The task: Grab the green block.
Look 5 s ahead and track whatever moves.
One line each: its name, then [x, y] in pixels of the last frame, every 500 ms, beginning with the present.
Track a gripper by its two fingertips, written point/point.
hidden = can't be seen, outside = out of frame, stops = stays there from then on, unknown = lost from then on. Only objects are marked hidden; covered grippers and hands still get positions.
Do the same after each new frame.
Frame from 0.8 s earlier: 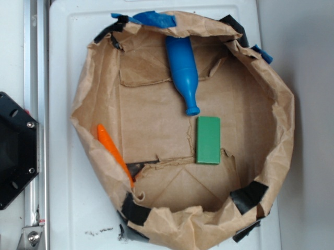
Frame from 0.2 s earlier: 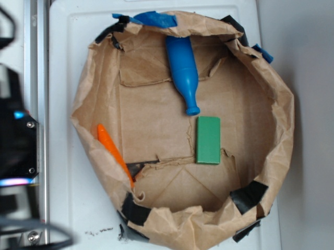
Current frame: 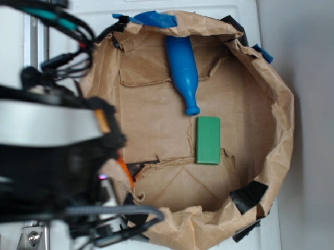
green block: [208, 140] [208, 140] [208, 140] [208, 140] [208, 140] hidden [208, 140] [208, 140] [205, 138] [202, 136] [199, 136]
robot's right gripper: [77, 106]/[99, 177] [125, 110]/[164, 152] [149, 108]/[187, 140] [158, 117]/[196, 144] [159, 117]/[197, 144] [177, 125]/[220, 149] [188, 124]/[232, 144] [191, 118]/[233, 137] [192, 111]/[226, 128] [192, 110]/[223, 125] [186, 108]/[215, 128]

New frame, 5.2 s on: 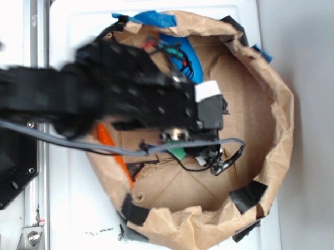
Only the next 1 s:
green block: [187, 136] [173, 126] [156, 118]
robot's right gripper: [184, 104]/[208, 130] [177, 85]/[198, 120] [165, 81]/[184, 120]

